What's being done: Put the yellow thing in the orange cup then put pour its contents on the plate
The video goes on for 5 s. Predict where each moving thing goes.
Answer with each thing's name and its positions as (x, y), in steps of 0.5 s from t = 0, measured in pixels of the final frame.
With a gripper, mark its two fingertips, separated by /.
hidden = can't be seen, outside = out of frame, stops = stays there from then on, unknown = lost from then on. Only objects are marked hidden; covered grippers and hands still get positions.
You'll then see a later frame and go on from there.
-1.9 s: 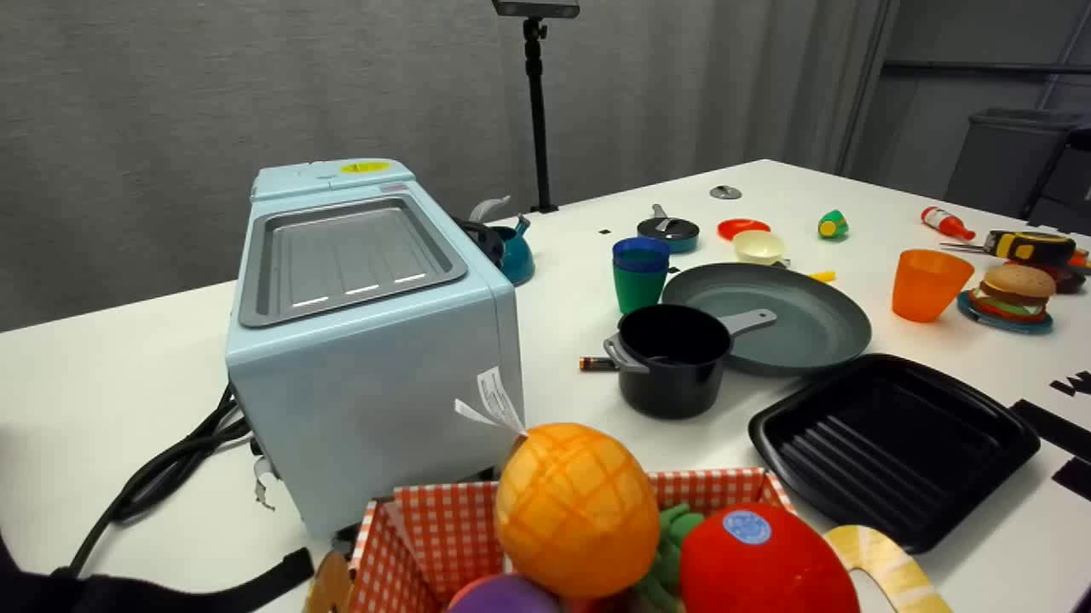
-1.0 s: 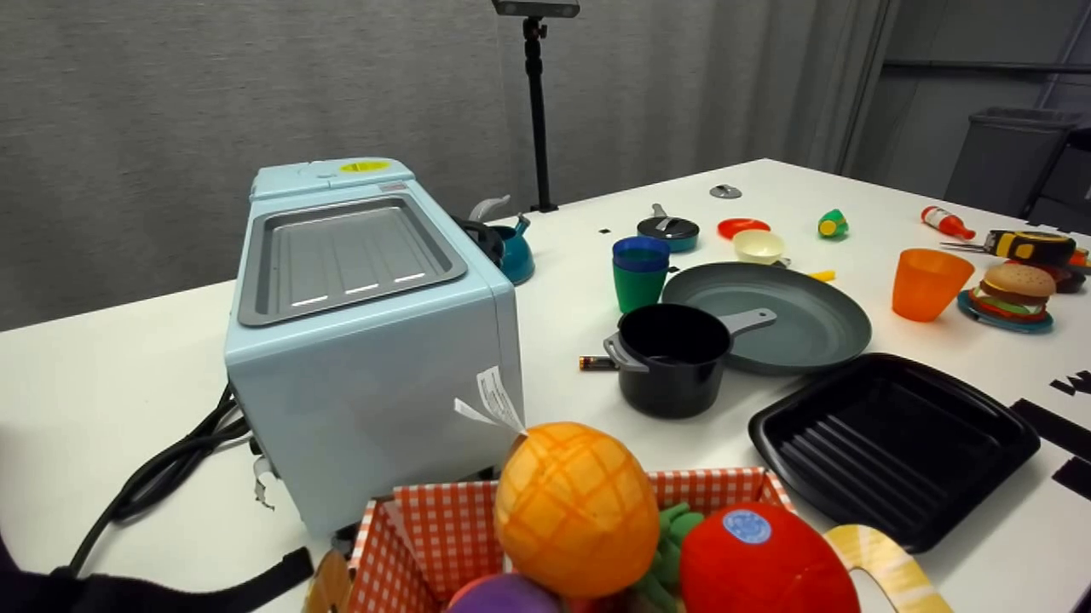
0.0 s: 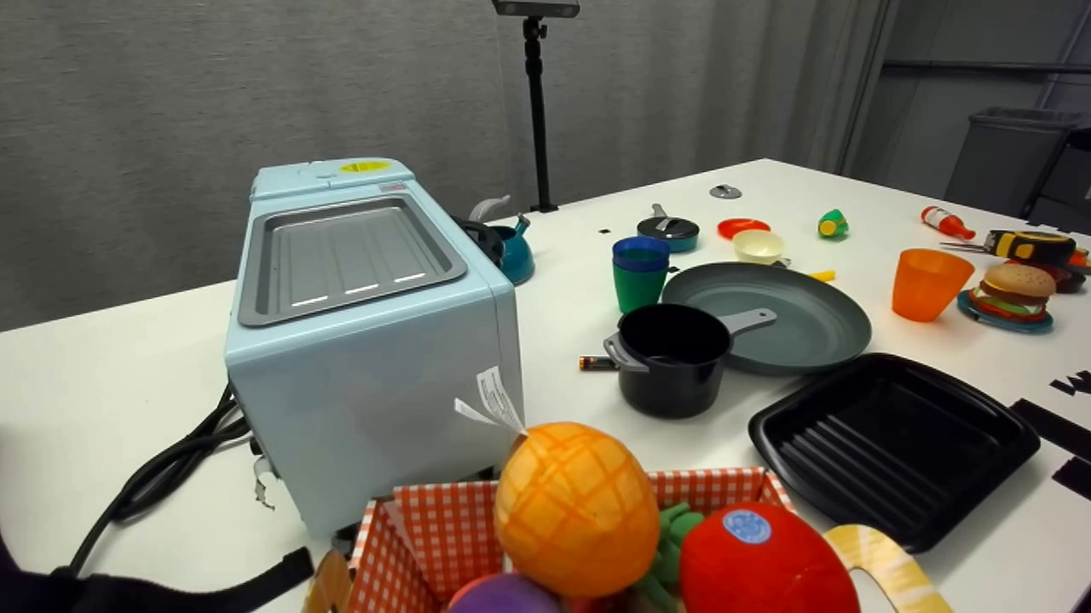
gripper: outside outside outside outside outside outside/(910, 2) (935, 49)/(874, 54) (907, 89)/(846, 93) (882, 98)/(822, 94) (881, 99)/(821, 95) (867, 130)/(807, 124)

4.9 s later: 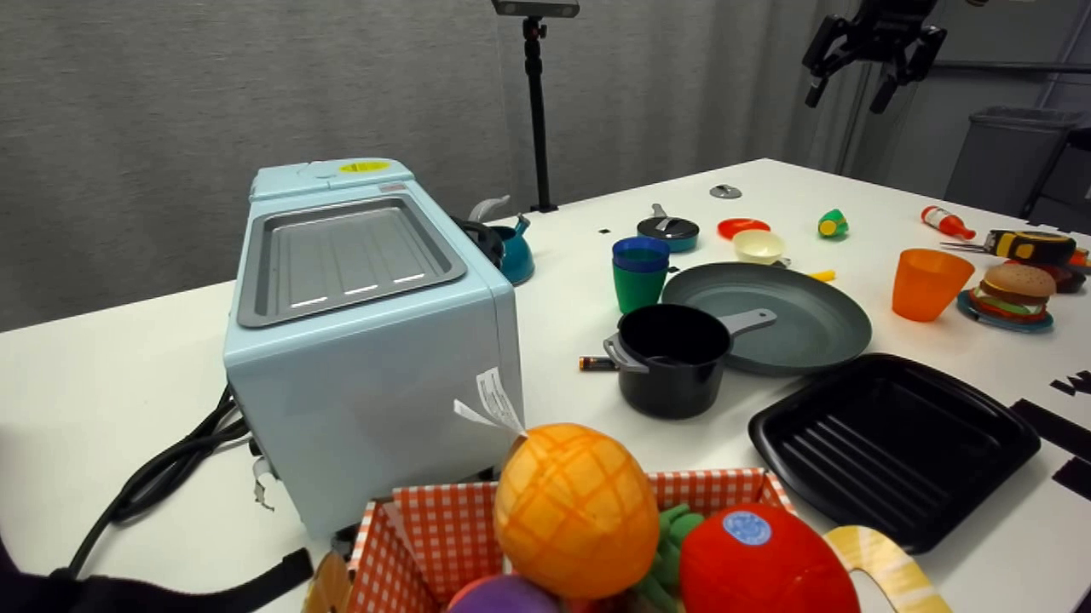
gripper: (874, 112)/(813, 107) (851, 203)/(791, 197) (848, 246)/(786, 237) (868, 236)/(806, 228) (884, 231)/(822, 222) (883, 241)/(822, 232) (873, 255)/(813, 248) (861, 274)/(803, 268) (851, 284)/(797, 279) (823, 283)/(801, 281) (813, 281)/(804, 280)

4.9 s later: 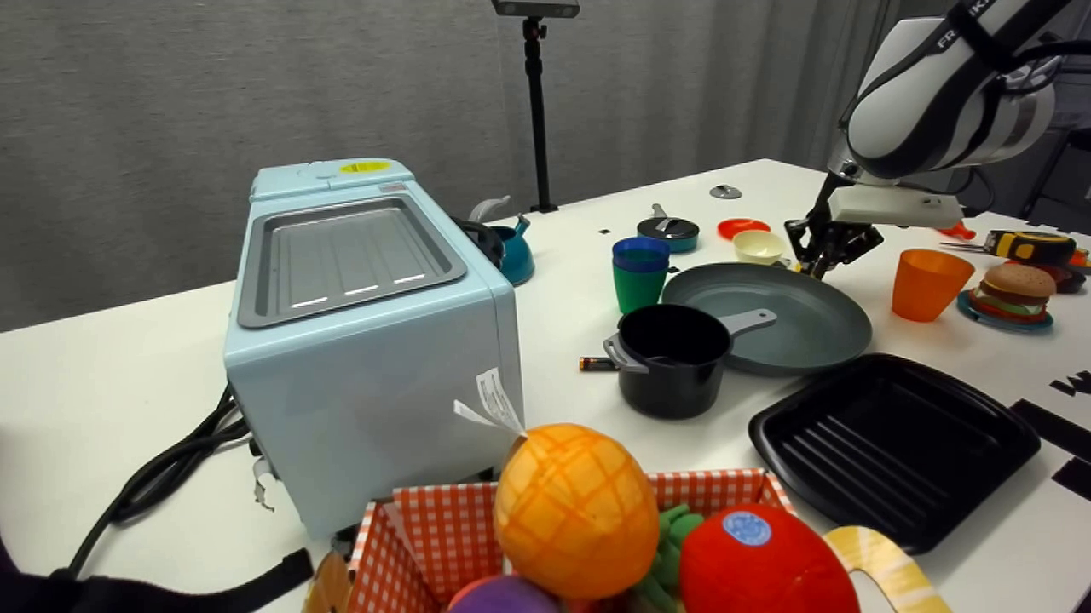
yellow toy fry: (810, 272) (808, 249) (811, 227) (842, 217) (872, 213) (918, 229) hidden hidden hidden hidden hidden
gripper: (813, 281)/(804, 280) (806, 272)/(797, 271) (818, 235)/(809, 235) (853, 222)/(844, 223) (886, 220)/(876, 222) (941, 238)/(931, 240) (969, 249)/(955, 252) (989, 242)/(940, 254) (997, 233)/(934, 251) stops

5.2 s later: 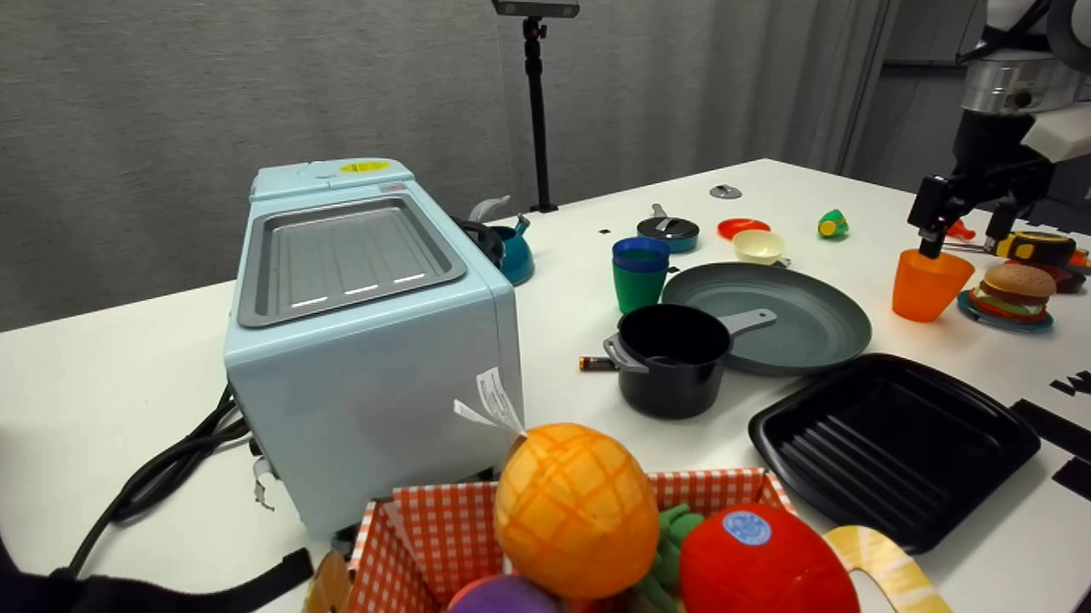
orange cup: (929, 284) (929, 284) (929, 284) (918, 283) (892, 250) (838, 216) (786, 215) (767, 227) stops
gripper: (993, 237)/(931, 255) (983, 247)/(922, 266) (969, 261)/(908, 278) (942, 267)/(893, 281) (920, 244)/(874, 254) (860, 198)/(816, 206) (803, 200)/(764, 208) (781, 214)/(745, 224) stops

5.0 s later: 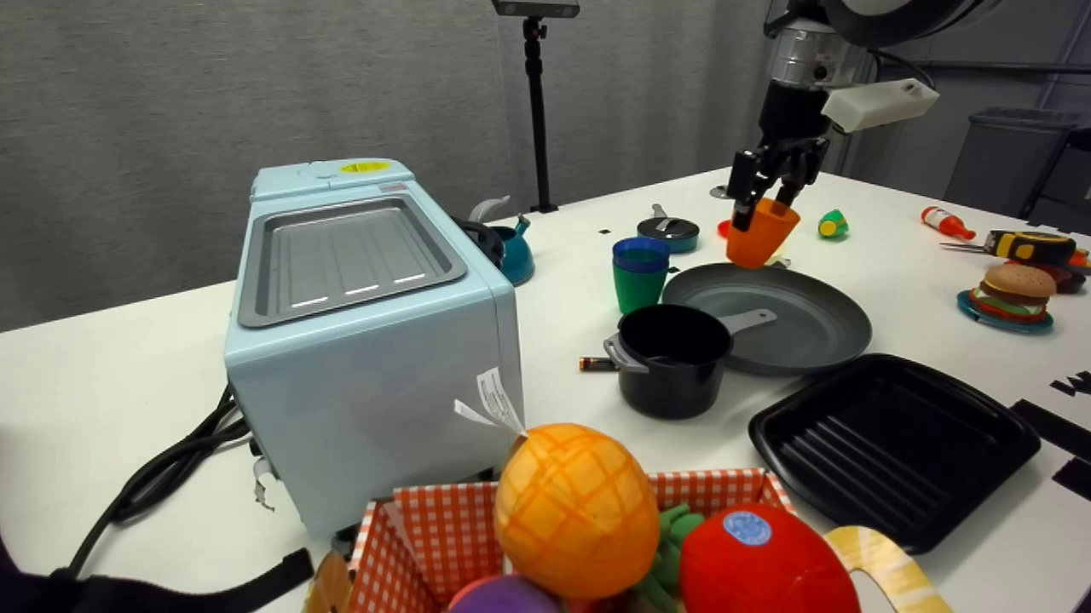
orange cup: (760, 233) (735, 225) (725, 215) (707, 191) (700, 152) (704, 130) (708, 91) (712, 51) (714, 12) (713, 2) hidden
yellow toy fry: hidden hidden hidden hidden hidden hidden hidden hidden (763, 132) (754, 349) (769, 358)
yellow toy fry: hidden hidden hidden hidden hidden hidden hidden hidden (752, 78) (746, 296) (757, 303)
gripper: (776, 216)/(742, 228) (741, 210)/(711, 226) (737, 203)/(710, 220) (720, 180)/(696, 200) (713, 140)/(690, 165) (720, 116)/(697, 144) (731, 75)/(704, 103) (741, 44)/(712, 71) outside/(706, 8) outside outside

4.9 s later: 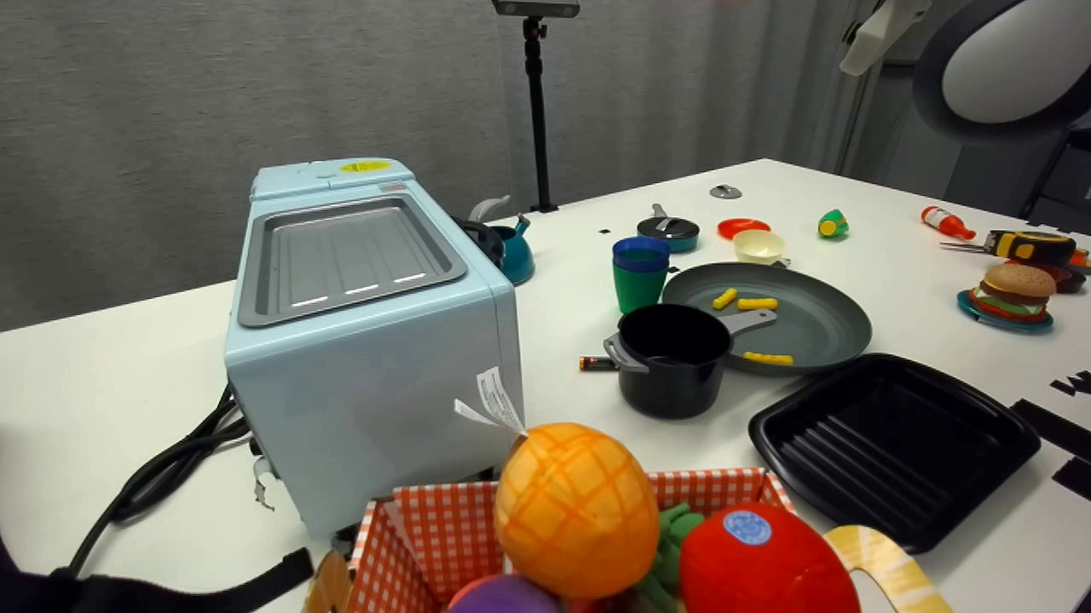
orange cup: hidden hidden hidden hidden hidden hidden hidden (704, 34) (718, 80) (743, 125) (771, 166)
yellow toy fry: (725, 298) (725, 298) (725, 298) (725, 298) hidden (752, 342) stops
yellow toy fry: hidden hidden hidden (750, 223) (777, 295) stops
yellow toy fry: hidden hidden hidden (770, 246) (822, 324) stops
yellow toy fry: hidden hidden hidden (738, 247) (747, 351) stops
gripper: outside outside outside outside outside outside outside (724, 16)/(685, 14) (742, 70)/(702, 73) (751, 125)/(712, 133) (790, 169)/(751, 176)

